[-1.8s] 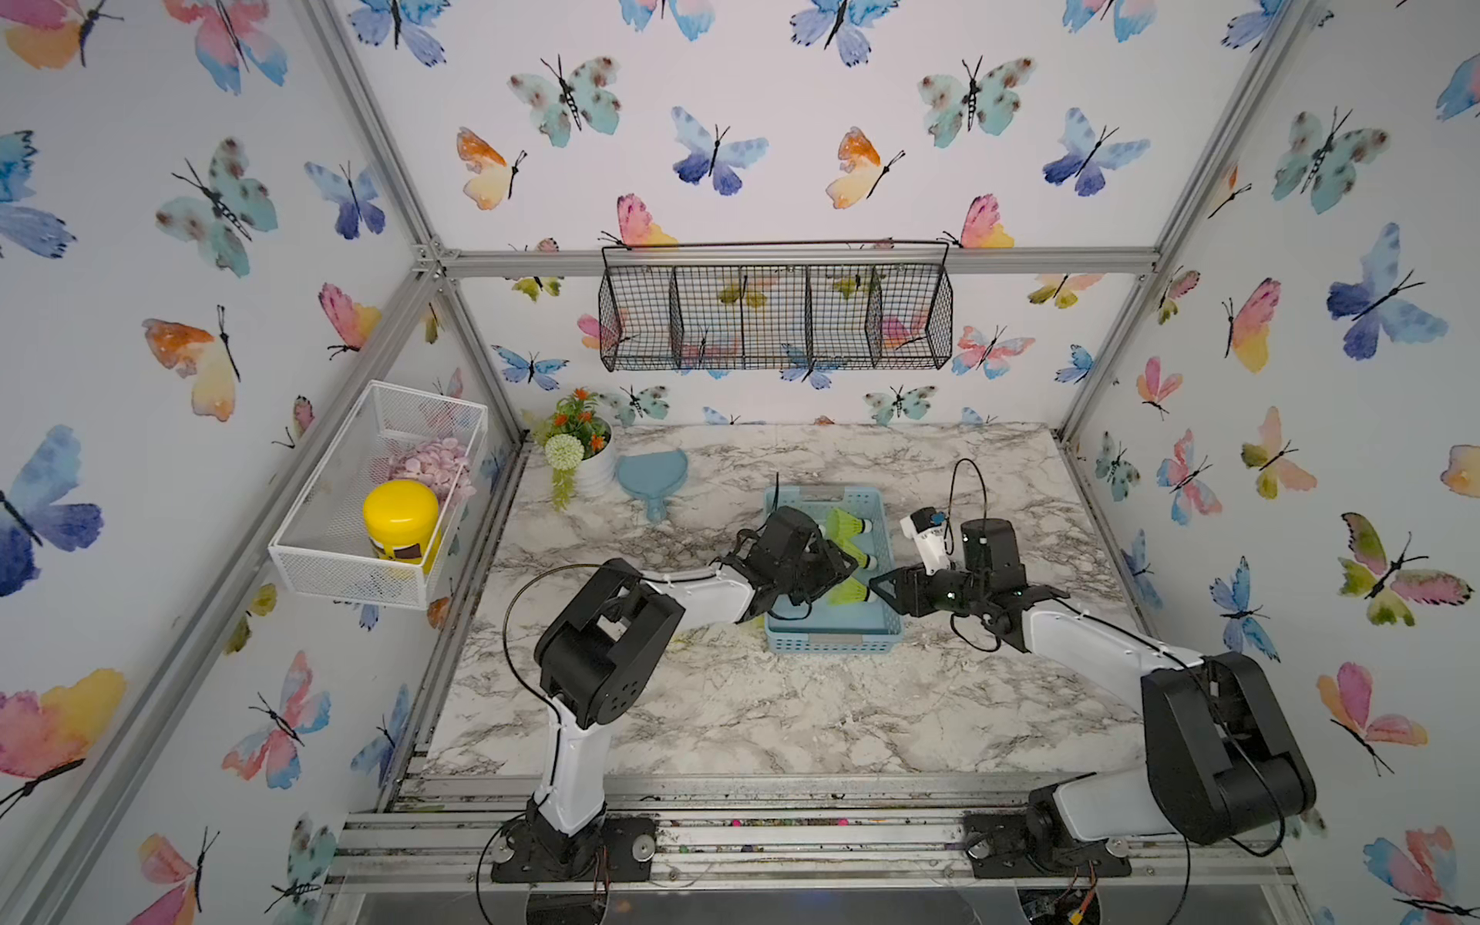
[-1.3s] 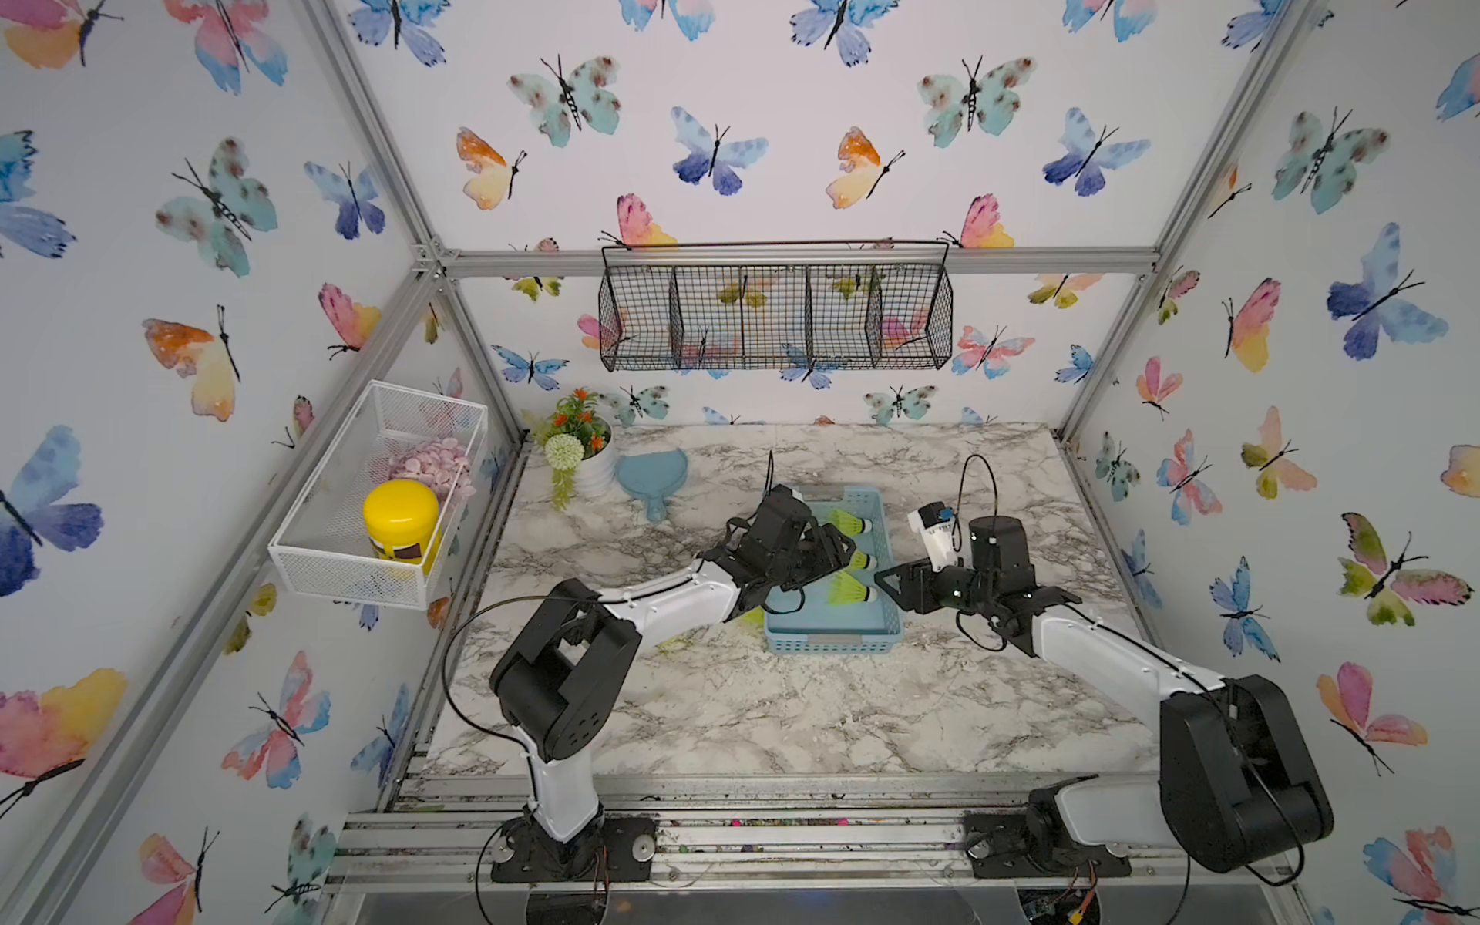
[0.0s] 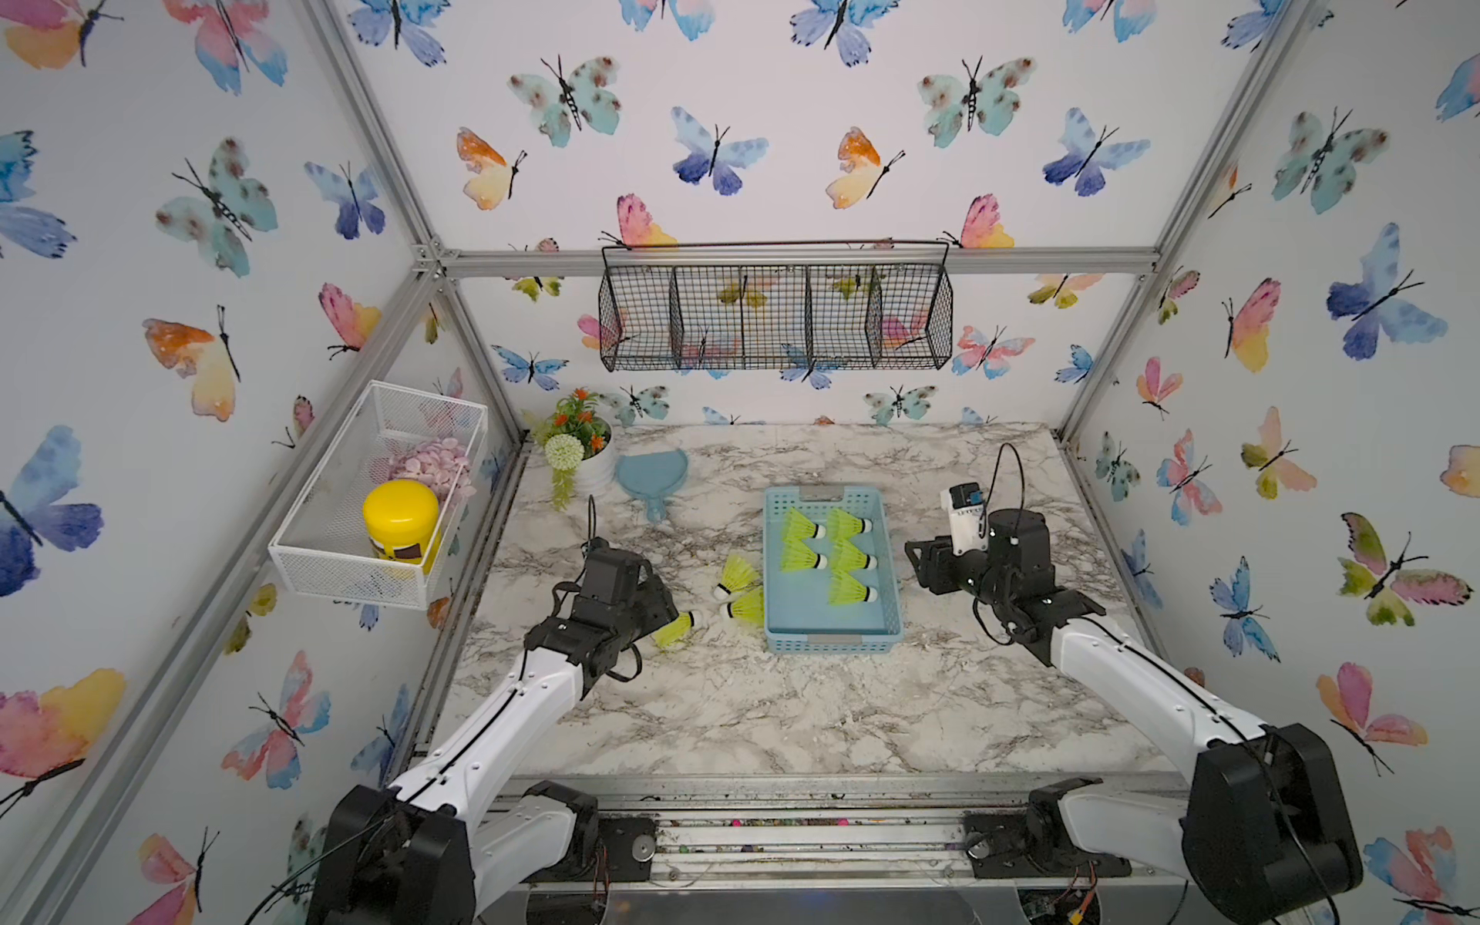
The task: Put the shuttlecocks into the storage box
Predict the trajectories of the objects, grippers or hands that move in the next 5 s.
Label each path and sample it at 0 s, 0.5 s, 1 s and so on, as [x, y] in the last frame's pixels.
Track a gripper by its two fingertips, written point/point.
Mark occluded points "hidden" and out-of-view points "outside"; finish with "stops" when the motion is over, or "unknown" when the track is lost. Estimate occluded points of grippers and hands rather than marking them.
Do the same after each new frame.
yellow-green shuttlecock: [673, 629] [673, 629] [678, 622] [706, 587] [734, 553] [771, 549] [808, 562] stops
left gripper: [675, 617]/[661, 599] [678, 625]/[668, 608] [685, 624]/[678, 609] [708, 590]/[703, 578] [731, 555]/[728, 547] [769, 551]/[766, 544] [808, 565]/[805, 558] stops
right gripper: [904, 546]/[916, 573] [905, 547]/[917, 575] [901, 551]/[913, 577] [876, 563]/[889, 585] [850, 575]/[865, 593] [830, 581]/[847, 596] [816, 583]/[834, 594] [816, 583]/[832, 594] [816, 586]/[832, 595] [816, 592]/[832, 599] [829, 582]/[845, 600]

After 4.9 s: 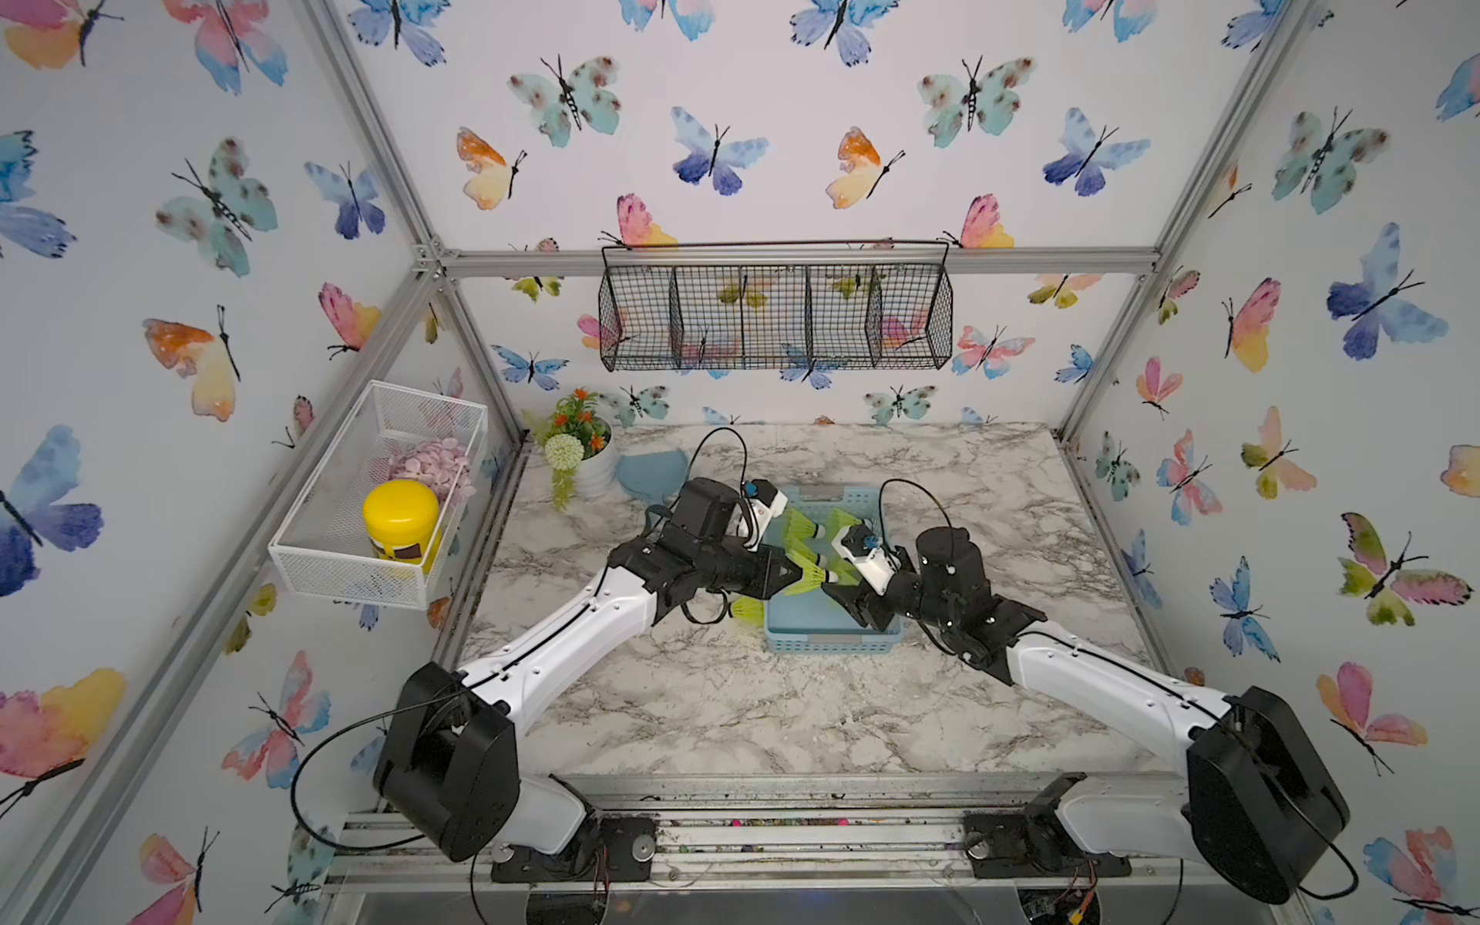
left gripper: [805, 576]/[802, 569] [805, 574]/[802, 565] [815, 582]/[812, 572] [809, 589]/[809, 579] [807, 594]/[807, 585] [808, 594]/[808, 585] [812, 592]/[811, 582] [812, 594]/[809, 578] [816, 590]/[813, 564] [814, 580]/[812, 553] [759, 579]/[757, 550]
right gripper: [823, 585]/[839, 601] [864, 565]/[882, 595] [888, 550]/[906, 584] stops

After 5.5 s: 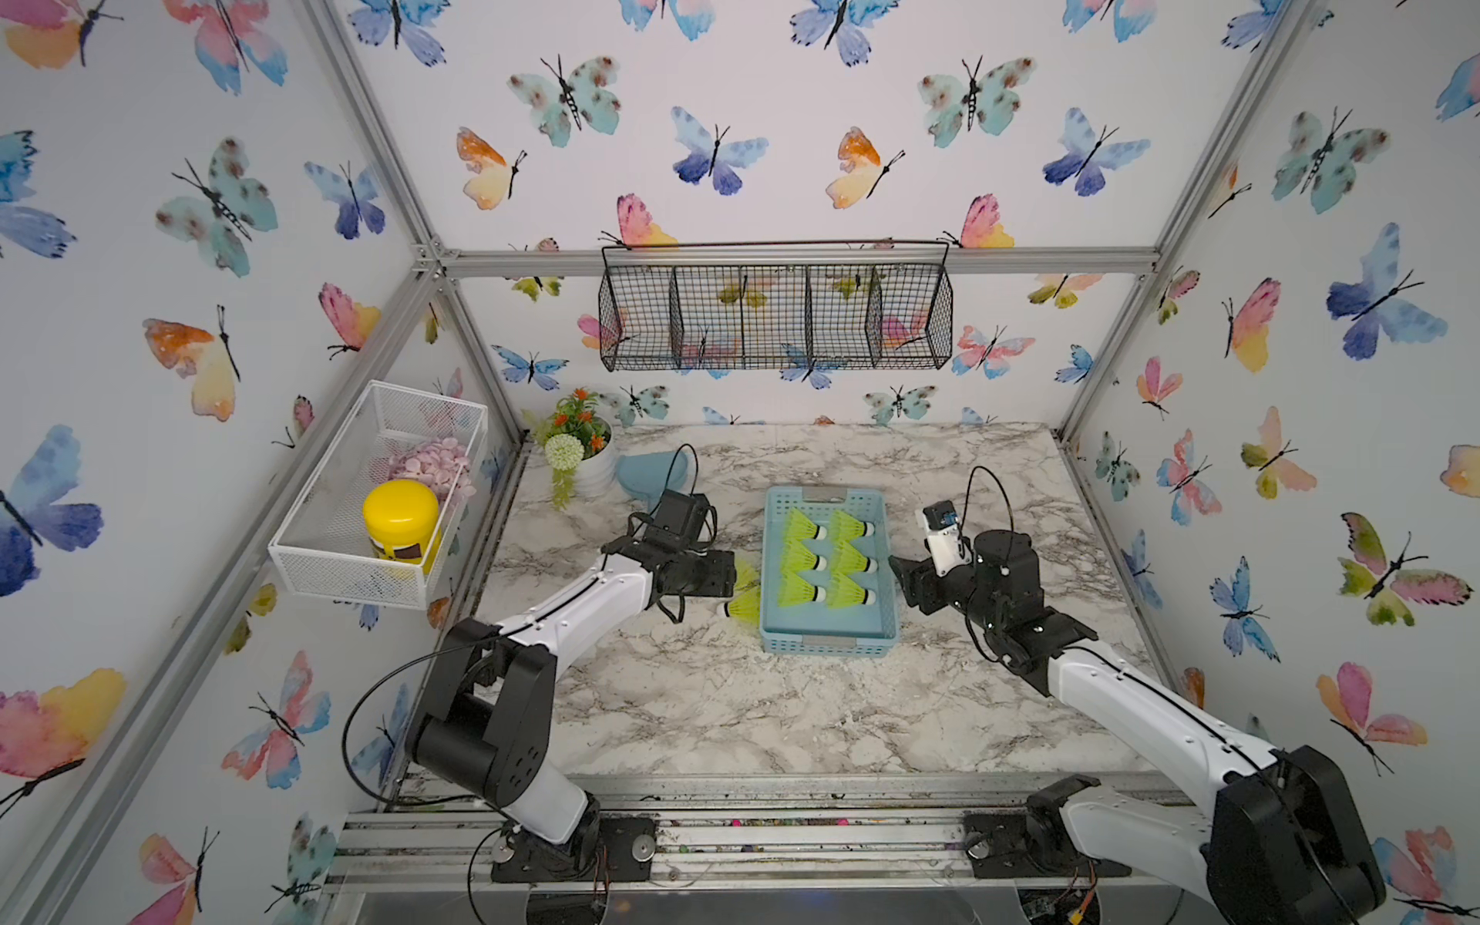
yellow-green shuttlecock: [735, 576] hidden hidden hidden [715, 511] [730, 513] [740, 510] [750, 508] [758, 507] [782, 519] [790, 533]
left gripper: [733, 592]/[735, 564] [745, 594]/[745, 566] [740, 587]/[742, 569] [728, 580]/[731, 569] [724, 525]/[721, 516] [743, 521]/[739, 514] [753, 517]/[751, 509] [762, 515]/[759, 508] [768, 512]/[763, 505] [771, 502]/[769, 486] [782, 535]/[782, 519]
right gripper: [888, 557]/[904, 592] [888, 557]/[904, 592] [888, 557]/[904, 592] [888, 557]/[904, 592] [849, 564]/[876, 548] [788, 559]/[809, 539] [755, 551]/[772, 533] [748, 543]/[762, 527] [755, 541]/[767, 528] [773, 545]/[782, 538] [786, 561]/[793, 553]

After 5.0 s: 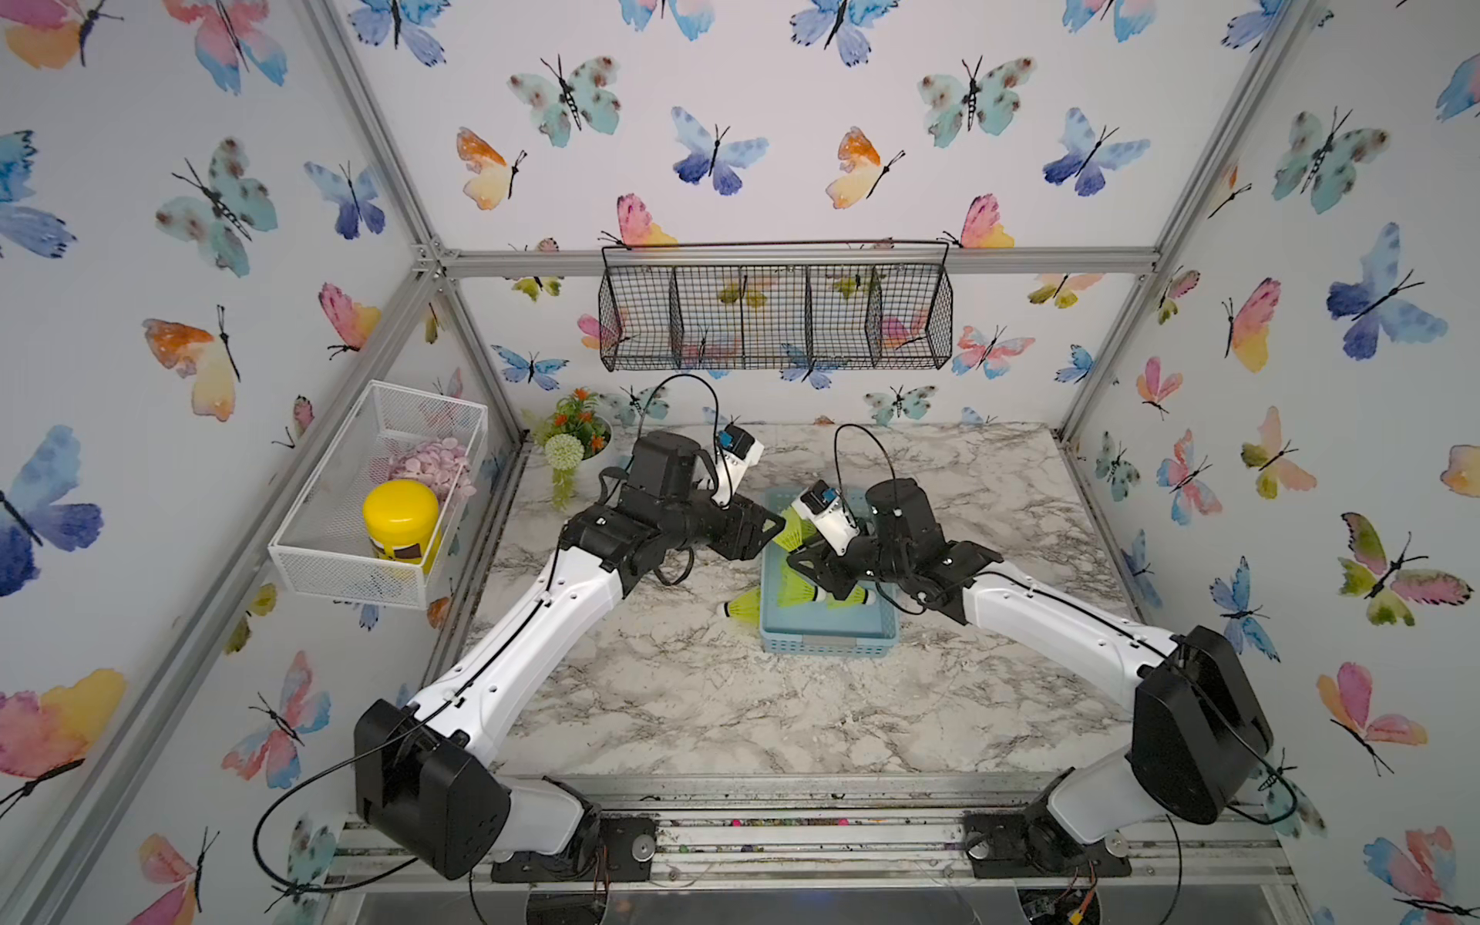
yellow-green shuttlecock: [791, 532] [787, 543] [789, 548] [789, 552] [798, 561] [827, 593] [847, 617] stops
left gripper: [782, 534]/[782, 518] [783, 542]/[782, 532] [787, 543]/[785, 536] [786, 540]/[784, 533] [792, 545]/[790, 536] [822, 579]/[821, 570] [845, 603]/[842, 594] [846, 612]/[845, 603] [848, 617]/[848, 608] [857, 617]/[857, 608] [866, 614]/[864, 603]
right gripper: [786, 560]/[793, 553] [784, 571]/[792, 561] [785, 576]/[799, 561] [813, 575]/[837, 552] [867, 561]/[895, 551] [882, 550]/[902, 565] [889, 544]/[906, 574] stops

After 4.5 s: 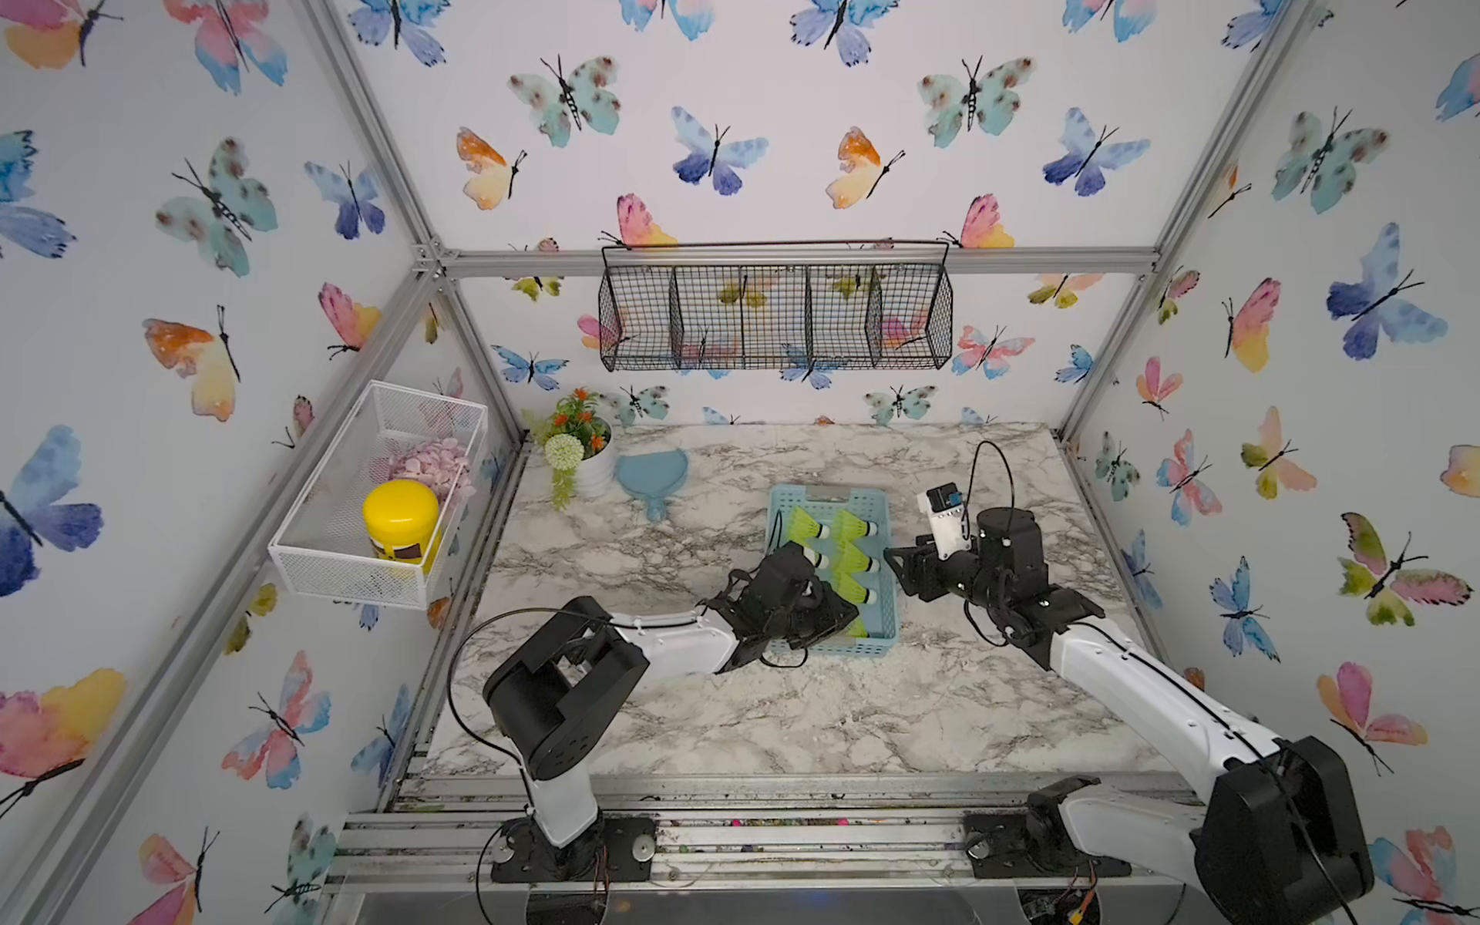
left gripper: [858, 617]/[858, 608] [867, 614]/[865, 603] [870, 619]/[869, 603] [872, 627]/[871, 605] [876, 631]/[876, 608] [871, 633]/[873, 608] [840, 614]/[841, 584] [739, 584]/[736, 556] [723, 602]/[720, 576] [734, 623]/[738, 595] [742, 628]/[751, 599]
right gripper: [883, 550]/[902, 580] [883, 550]/[902, 580] [884, 551]/[902, 581] [885, 552]/[902, 583] [886, 553]/[902, 583] [886, 553]/[902, 583] [891, 551]/[906, 581] [902, 547]/[914, 577] [915, 544]/[927, 574] stops

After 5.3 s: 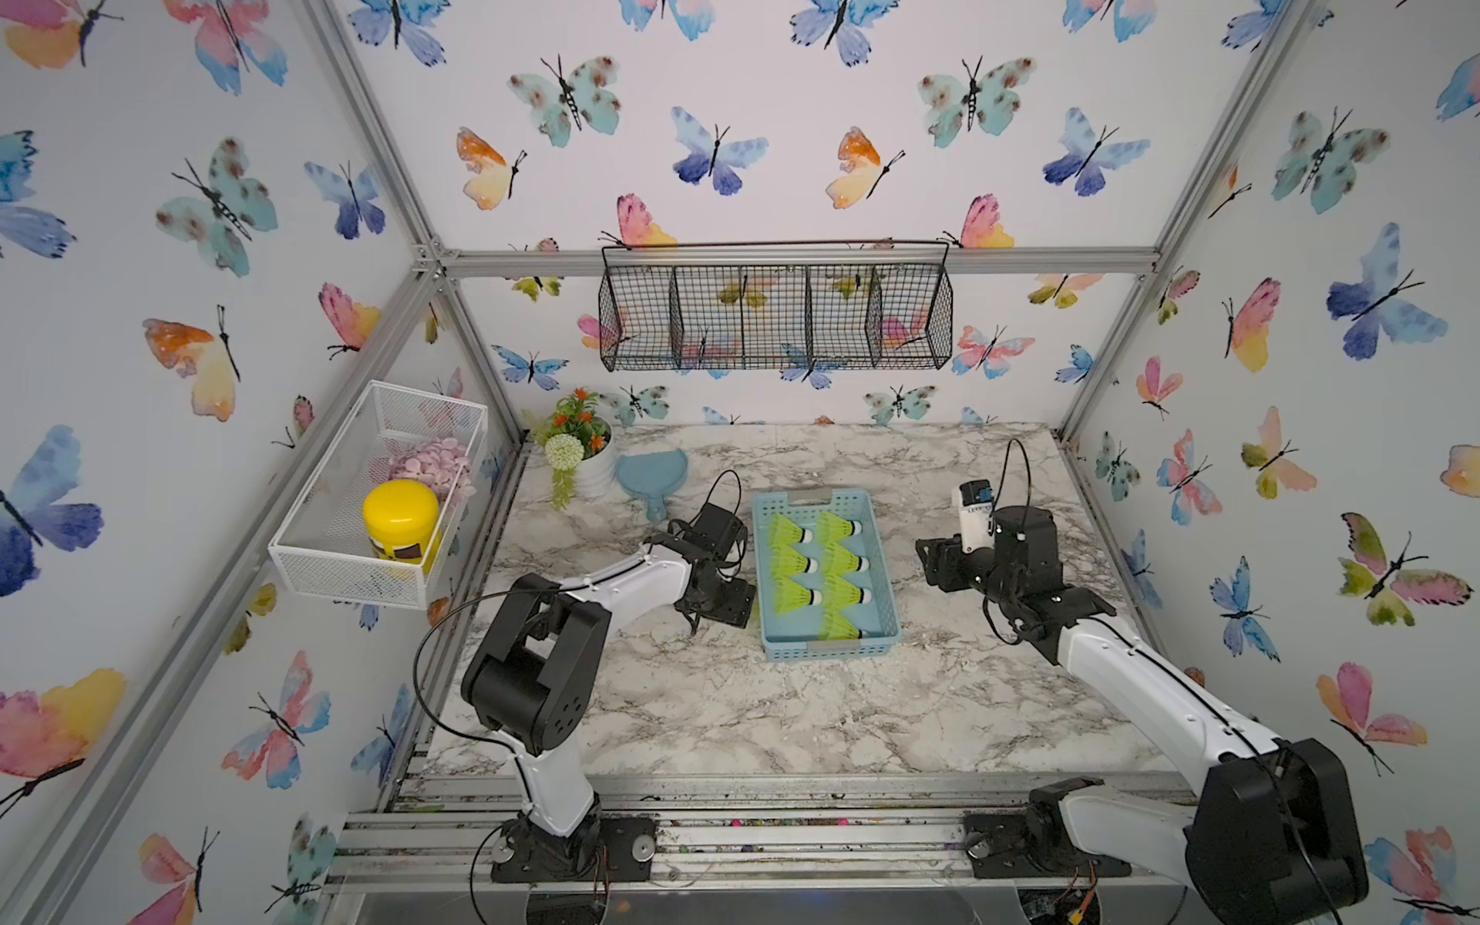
yellow-green shuttlecock: hidden hidden [736, 588] [733, 590] [731, 590] [726, 585] [724, 552] [778, 524] [821, 531] stops
left gripper: [745, 622]/[754, 594] [730, 610]/[737, 584] [724, 595]/[728, 570] [735, 586]/[738, 560] [742, 591]/[748, 566] [736, 591]/[745, 568] [724, 567]/[729, 548] [766, 527]/[765, 516] [807, 533]/[806, 524] [817, 536]/[816, 527] [822, 539]/[820, 530]
right gripper: [916, 543]/[927, 573] [913, 545]/[924, 575] [910, 547]/[922, 576] [909, 548]/[920, 576] [909, 548]/[920, 576] [908, 548]/[920, 576] [899, 550]/[915, 578] [864, 556]/[886, 539] [841, 557]/[860, 528] stops

